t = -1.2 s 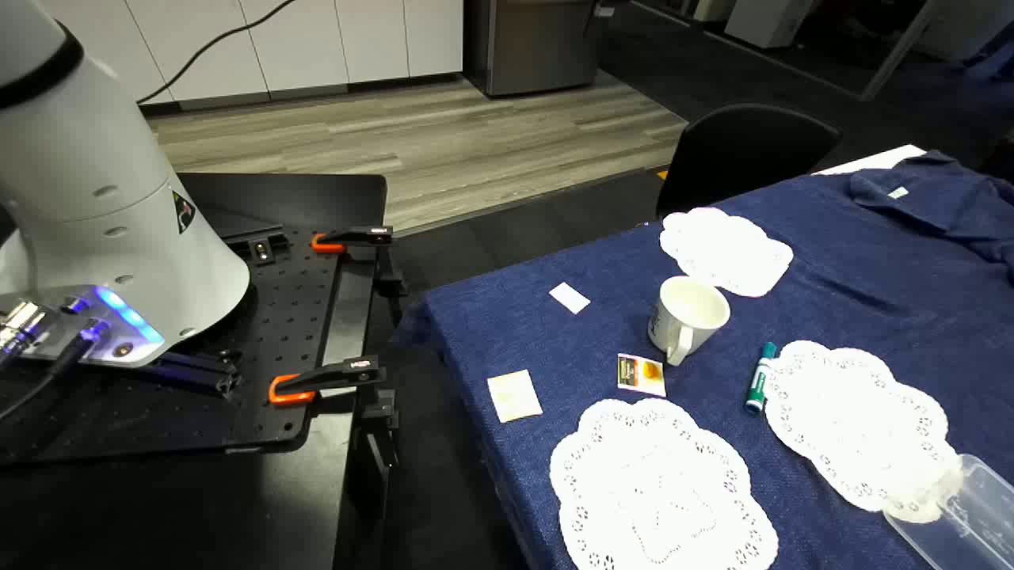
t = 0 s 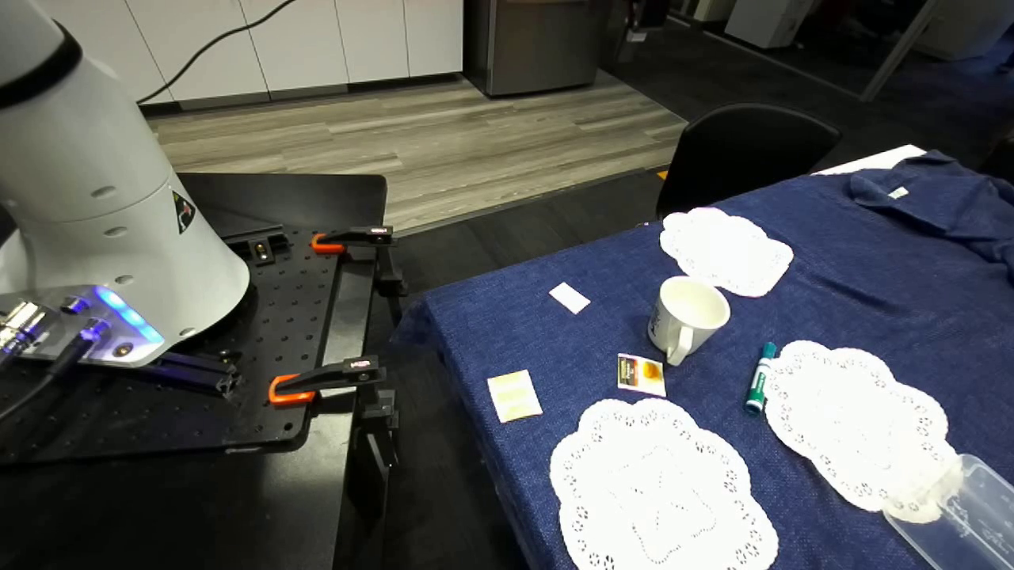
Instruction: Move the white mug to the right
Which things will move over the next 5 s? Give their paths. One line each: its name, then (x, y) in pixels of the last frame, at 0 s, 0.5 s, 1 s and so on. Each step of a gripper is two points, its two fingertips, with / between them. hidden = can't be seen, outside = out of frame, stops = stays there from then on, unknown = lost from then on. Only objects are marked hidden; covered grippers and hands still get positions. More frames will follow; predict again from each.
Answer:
gripper: (626, 58)/(597, 18) (671, 131)/(631, 93) (681, 197)/(641, 158) (682, 201)/(643, 162) (691, 227)/(655, 186) (724, 258)/(692, 213) (742, 305)/(716, 256) (724, 351)/(704, 300) (724, 359)/(705, 308) (724, 359)/(703, 310) (714, 344)/(704, 324)

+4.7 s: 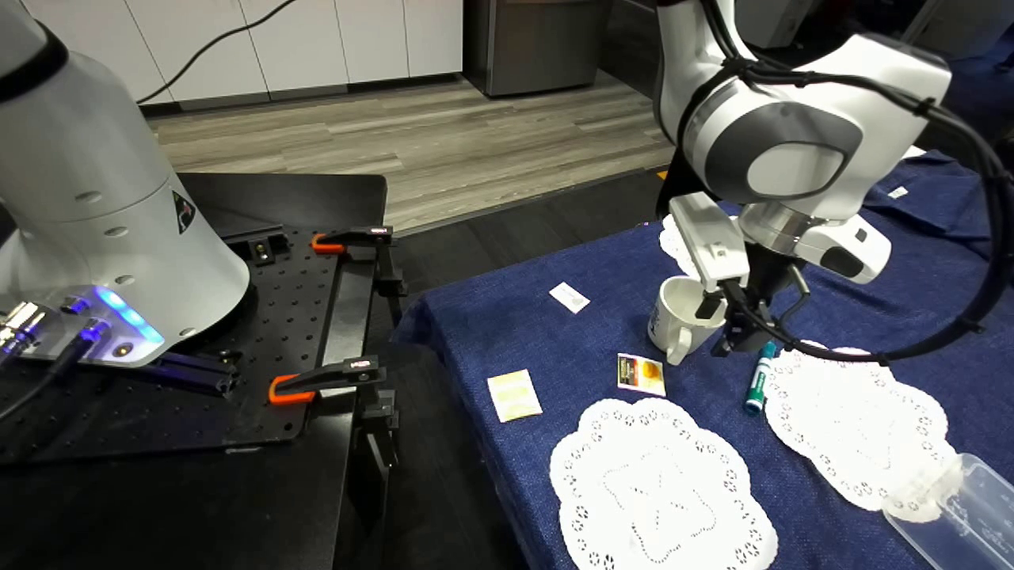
white mug: (688, 318) (689, 312) (691, 302) (700, 316) (724, 328) (759, 348) (797, 370) (811, 420) (804, 458) (812, 472) (817, 477)
gripper: (720, 353)/(703, 318) (707, 332)/(704, 324) (706, 315)/(704, 310) (715, 329)/(713, 323) (738, 346)/(736, 340) (775, 363)/(774, 357) (821, 397)/(820, 389) (836, 448)/(835, 440) (826, 493)/(826, 485) (848, 520)/(846, 481) (884, 524)/(874, 438)

